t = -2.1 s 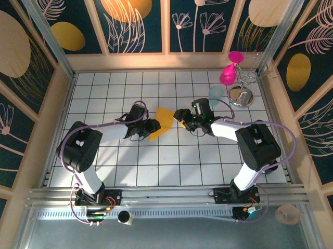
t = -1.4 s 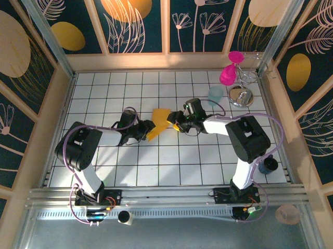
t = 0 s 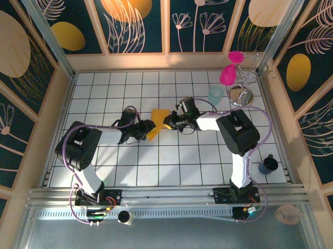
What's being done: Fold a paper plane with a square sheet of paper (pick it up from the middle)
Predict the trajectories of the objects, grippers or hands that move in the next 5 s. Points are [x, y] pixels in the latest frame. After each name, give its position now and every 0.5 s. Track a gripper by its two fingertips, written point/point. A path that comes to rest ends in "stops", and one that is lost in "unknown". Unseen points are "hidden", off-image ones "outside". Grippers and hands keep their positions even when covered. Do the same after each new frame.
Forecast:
orange folded paper: [159, 123] [165, 117] [171, 114] [172, 114] [174, 115] [176, 116] [179, 119] [181, 122] [182, 126] stops
robot's left gripper: [151, 132]/[155, 127] [152, 118]/[159, 115] [157, 120]/[166, 122] [162, 123]/[168, 127] [165, 122]/[169, 125] [166, 125]/[169, 126] [169, 129]/[171, 130] [177, 130]/[177, 130] [178, 133]/[178, 133] stops
robot's right gripper: [163, 123]/[163, 124] [168, 119]/[168, 120] [174, 116]/[174, 116] [175, 117]/[175, 117] [175, 117]/[175, 117] [176, 115]/[179, 121] [187, 111]/[192, 118] [190, 117]/[196, 123] [186, 120]/[193, 125] [184, 122]/[191, 127] [185, 123]/[191, 127]

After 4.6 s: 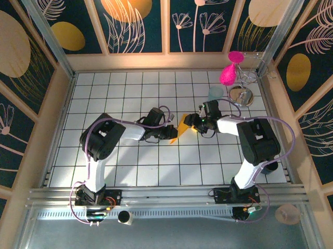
robot's right gripper: [184, 122]/[191, 127] [184, 123]/[191, 127] [184, 123]/[191, 127] [185, 123]/[191, 127] [183, 125]/[191, 127] [182, 126]/[190, 128] [182, 126]/[190, 128] [182, 126]/[190, 128] [182, 126]/[190, 128] [185, 118]/[191, 120] [178, 125]/[181, 126]

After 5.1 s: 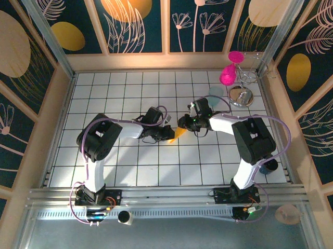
robot's left gripper: [174, 137]/[174, 137] [174, 138]/[175, 138] [174, 138]/[175, 138] [167, 132]/[171, 131] [179, 126]/[179, 126] [178, 131]/[179, 131] [178, 134]/[178, 134] [177, 134]/[177, 134] [175, 132]/[175, 132] [175, 136]/[176, 136] [175, 136]/[175, 136]

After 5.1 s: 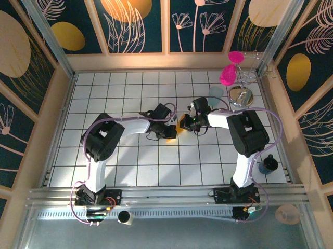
robot's left gripper: [174, 137]/[174, 137] [167, 145]/[167, 145] [177, 128]/[177, 128] [176, 134]/[177, 134] [171, 139]/[171, 139] [162, 144]/[163, 144] [168, 139]/[168, 139] [167, 140]/[168, 140] [168, 140]/[168, 140] [171, 130]/[173, 130] [145, 125]/[158, 121]
robot's right gripper: [180, 127]/[181, 127] [180, 127]/[180, 127] [180, 127]/[180, 127] [180, 127]/[180, 127] [178, 128]/[178, 128] [177, 128]/[177, 128] [173, 130]/[173, 130] [178, 126]/[178, 126] [190, 116]/[190, 117] [190, 108]/[193, 109] [173, 117]/[182, 121]

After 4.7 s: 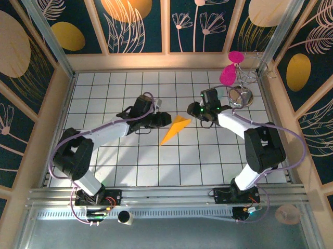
orange folded paper: [176, 128] [175, 128] [175, 128] [175, 129] [175, 129] [170, 125] [155, 113] [159, 124] [166, 124] stops
robot's left gripper: [165, 122]/[171, 120] [137, 128]/[152, 123] [136, 129]/[151, 125] [136, 130]/[152, 126] [137, 129]/[152, 125] [129, 125]/[144, 119] [126, 124]/[139, 117] [133, 129]/[142, 122] [146, 130]/[152, 124] [157, 126]/[161, 122] [159, 122]/[160, 122]
robot's right gripper: [189, 110]/[194, 112] [170, 120]/[180, 124] [174, 126]/[182, 130] [176, 128]/[182, 131] [178, 129]/[182, 131] [176, 124]/[176, 124] [161, 112]/[161, 113] [166, 121]/[166, 121] [172, 122]/[172, 122] stops

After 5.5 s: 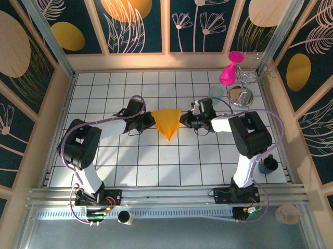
robot's left gripper: [153, 122]/[154, 122] [154, 124]/[155, 124] [155, 124]/[155, 124] [156, 124]/[156, 124] [156, 124]/[156, 124] [156, 124]/[156, 124] [156, 124]/[157, 124] [154, 125]/[157, 123] [142, 122]/[149, 118] [129, 124]/[143, 116] [126, 124]/[141, 116]
robot's right gripper: [179, 121]/[179, 121] [176, 118]/[179, 120] [165, 123]/[172, 124] [160, 129]/[168, 130] [162, 128]/[170, 129] [162, 129]/[172, 130] [160, 131]/[167, 132] [164, 132]/[168, 132] [167, 131]/[170, 131] [167, 131]/[170, 131] [171, 119]/[171, 119]

